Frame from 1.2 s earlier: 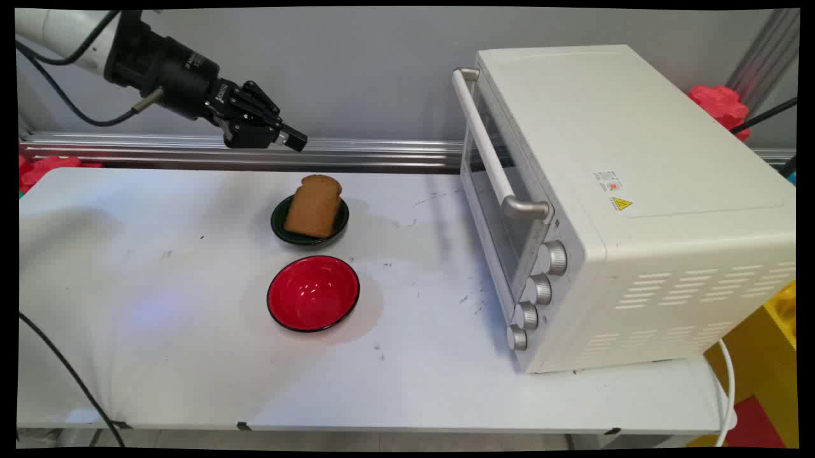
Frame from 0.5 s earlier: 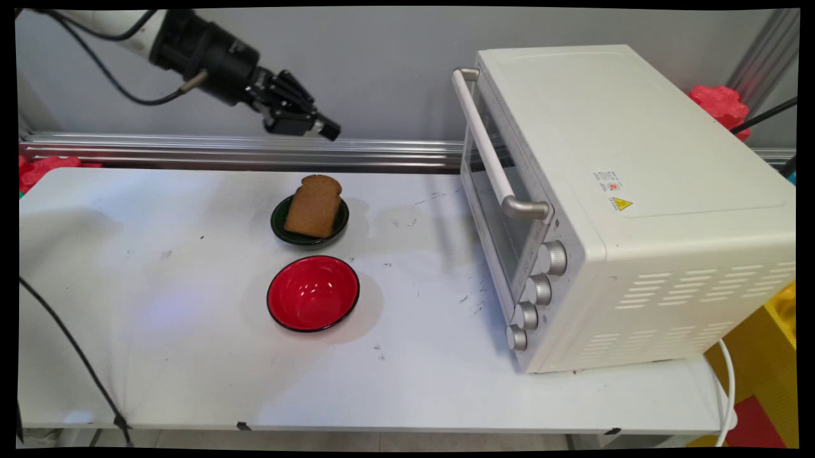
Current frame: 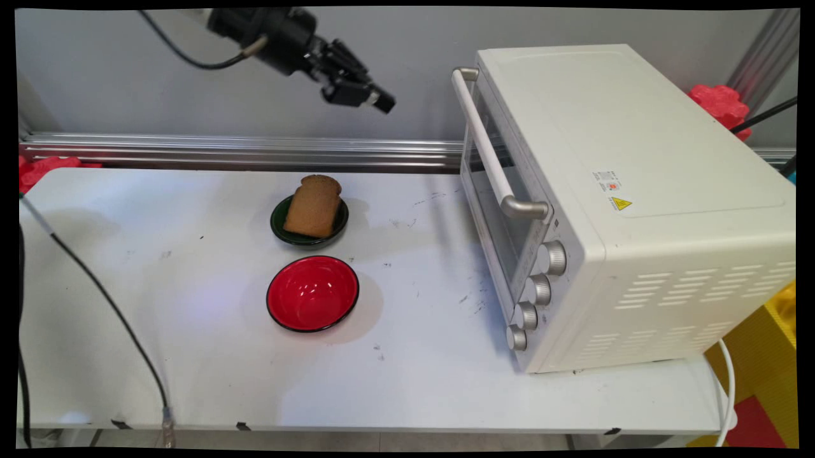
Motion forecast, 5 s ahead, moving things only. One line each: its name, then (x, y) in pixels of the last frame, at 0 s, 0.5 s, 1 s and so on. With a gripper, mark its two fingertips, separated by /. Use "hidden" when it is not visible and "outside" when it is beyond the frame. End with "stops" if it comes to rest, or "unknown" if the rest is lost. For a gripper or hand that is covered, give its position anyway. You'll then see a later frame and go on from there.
toaster oven door with handle: (497, 192) (497, 192) (497, 192) (497, 192) (497, 192) (495, 192) (491, 193) (484, 193) (464, 197) (448, 203) (436, 209)
black robot gripper: (388, 108)/(392, 102) (436, 92)/(440, 85) (465, 97)/(467, 91) (481, 109)/(482, 103) (493, 119)/(494, 113) (496, 128)/(498, 121) (491, 137)/(493, 131) (481, 148)/(483, 142) (445, 163)/(448, 156) (415, 179)/(417, 172) (391, 193)/(393, 187)

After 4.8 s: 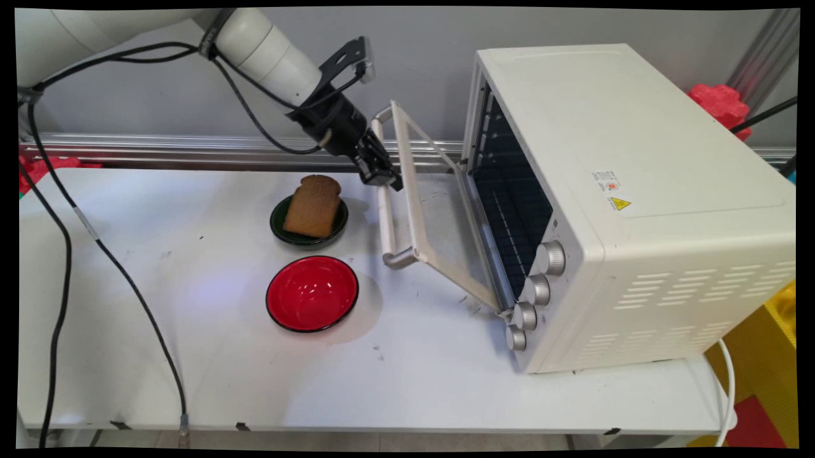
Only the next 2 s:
toaster oven door with handle: (439, 206) (430, 213) (425, 218) (421, 224) (419, 228)
black robot gripper: (397, 188)/(400, 182) (382, 200)/(384, 194) (373, 210)/(376, 203) (365, 217)/(368, 210) (360, 225)/(363, 219)

